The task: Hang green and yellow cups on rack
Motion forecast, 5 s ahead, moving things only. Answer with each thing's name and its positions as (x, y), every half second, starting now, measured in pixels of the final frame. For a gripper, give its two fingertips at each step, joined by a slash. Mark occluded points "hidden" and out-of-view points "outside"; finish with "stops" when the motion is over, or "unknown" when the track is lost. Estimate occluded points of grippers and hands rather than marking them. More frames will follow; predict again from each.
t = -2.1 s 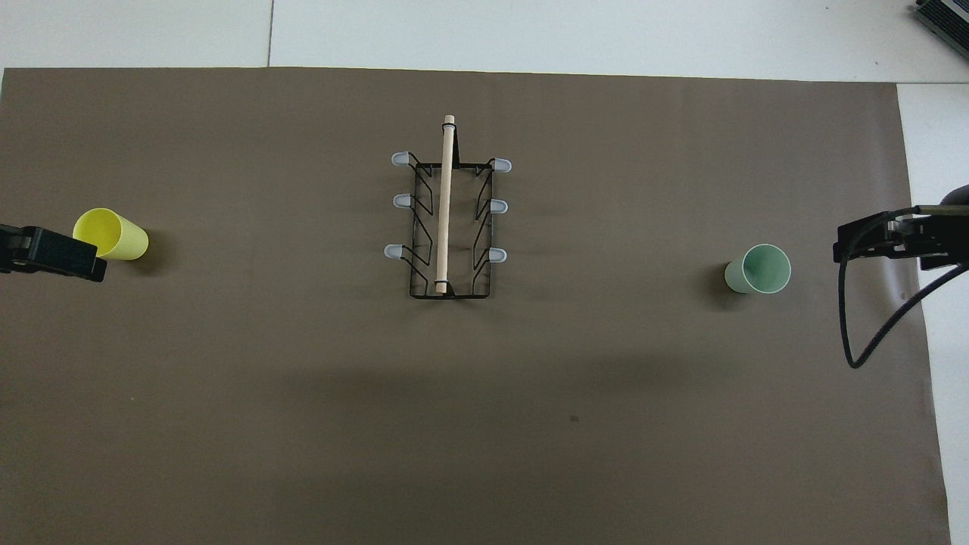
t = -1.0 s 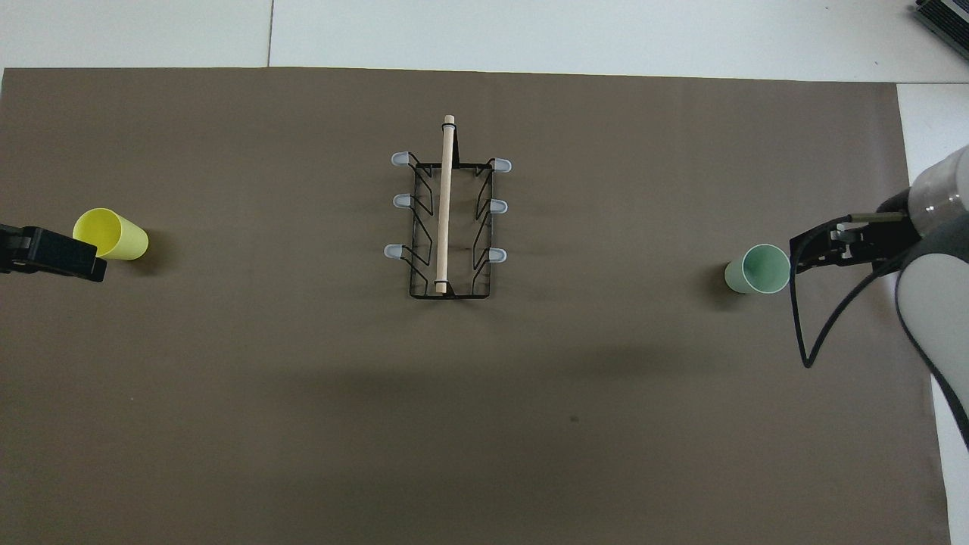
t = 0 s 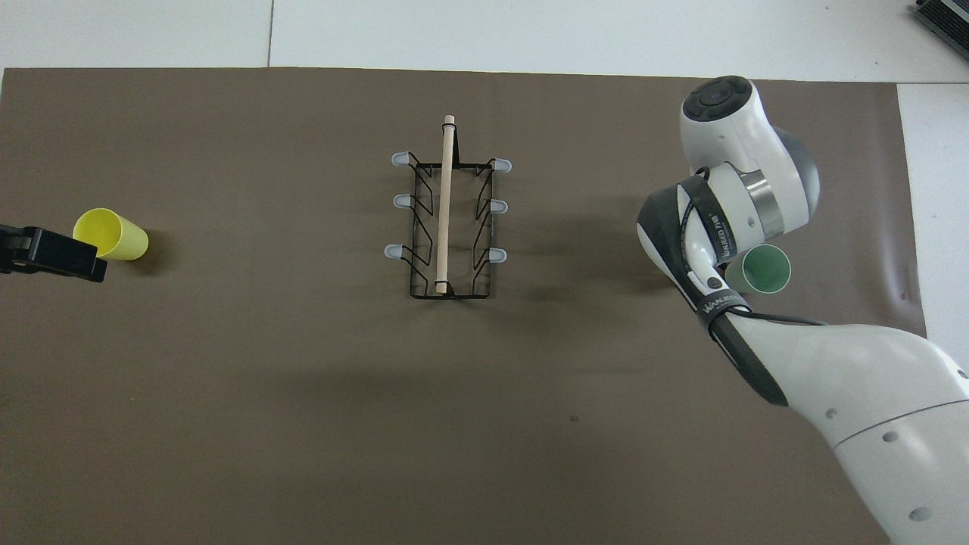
green cup: (757, 269) (757, 270) (760, 272) (763, 268) (754, 259) (747, 244) (752, 220) (719, 192) (661, 151) (606, 165) (572, 194)
robot's left gripper: (94, 270)/(7, 263) (94, 270)/(7, 263) (87, 267)/outside (73, 227)/outside (34, 201)/outside (48, 182)/(3, 227) (32, 178)/(24, 237) (55, 230)/(74, 280) (71, 236)/(105, 276) (85, 227)/(125, 261) (99, 219)/(139, 254)
robot's right gripper: (761, 222)/(723, 261) (748, 240)/(731, 288) (755, 252)/(747, 302) (760, 250)/(757, 287) (756, 234)/(749, 272) (733, 225)/(717, 262) (764, 202)/(737, 239) (746, 183)/(712, 217) (671, 137)/(638, 160) (616, 149)/(589, 163) (567, 184)/(536, 203)

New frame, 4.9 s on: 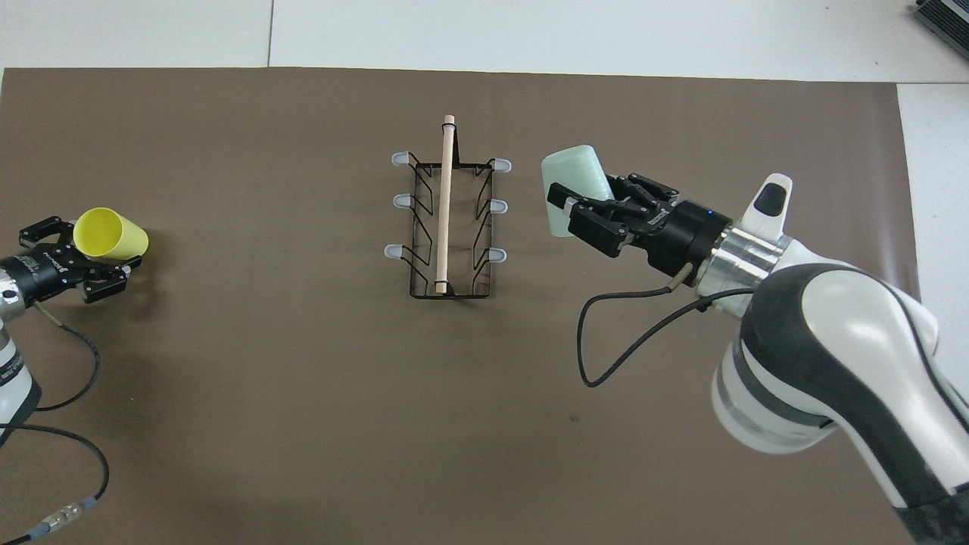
yellow cup: (111, 235) (120, 224) (110, 190) (87, 149) (141, 133) (212, 131) (300, 152) (346, 164) (349, 175) (354, 205) (367, 220)
green cup: (577, 191) (561, 200) (535, 212) (511, 226) (499, 232) (490, 237) (486, 242) (485, 248) (493, 258) stops
robot's left gripper: (94, 222)/(134, 256) (116, 211)/(148, 240) (110, 174)/(138, 206) (64, 113)/(94, 157) (104, 76)/(119, 129) (212, 97)/(197, 142) (313, 120)/(279, 152) (352, 135)/(308, 154) (374, 161)/(330, 181) (375, 184)/(333, 206) (385, 201)/(345, 222)
robot's right gripper: (583, 176)/(554, 191) (568, 183)/(534, 206) (542, 194)/(506, 221) (511, 210)/(477, 240) (494, 222)/(462, 253) (496, 216)/(464, 249) (494, 219)/(462, 252) (490, 226)/(460, 258) (503, 227)/(462, 270) (532, 198)/(487, 239) (577, 172)/(527, 216)

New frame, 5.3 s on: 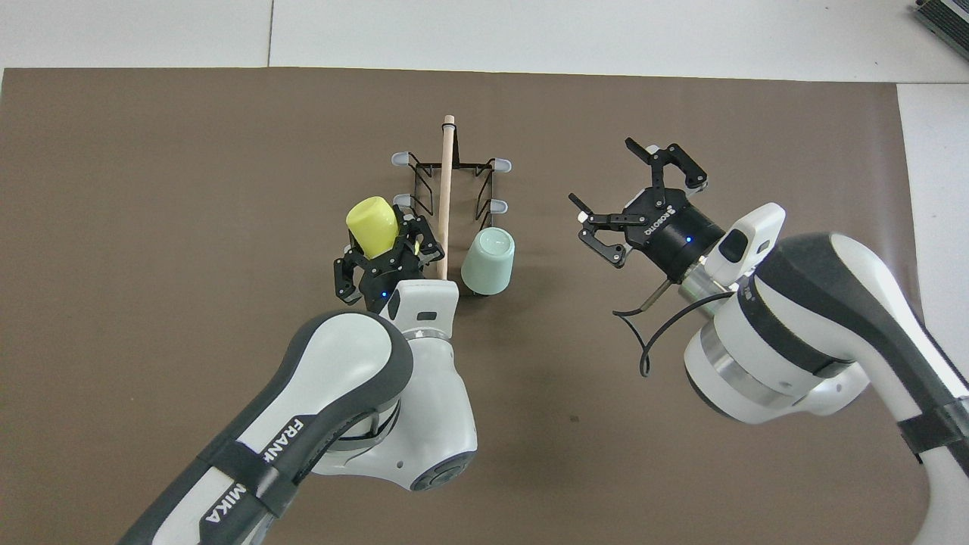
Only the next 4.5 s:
yellow cup: (374, 229) (384, 238) (400, 256) stops
robot's left gripper: (393, 207)/(354, 228) (402, 215)/(359, 237) (420, 210)/(365, 241) (405, 210)/(345, 234) (352, 194)/(285, 201) (263, 223)/(194, 212) (171, 235)/(94, 221) (150, 247)/(70, 235) (153, 263)/(73, 254) (154, 266)/(73, 257)
robot's right gripper: (621, 147)/(570, 197) (677, 121)/(631, 179) (708, 120)/(674, 184) (722, 143)/(705, 210) (743, 168)/(717, 228) (777, 196)/(722, 238) (829, 227)/(756, 252) (894, 261)/(813, 273) (911, 268)/(828, 273) (934, 270)/(851, 270)

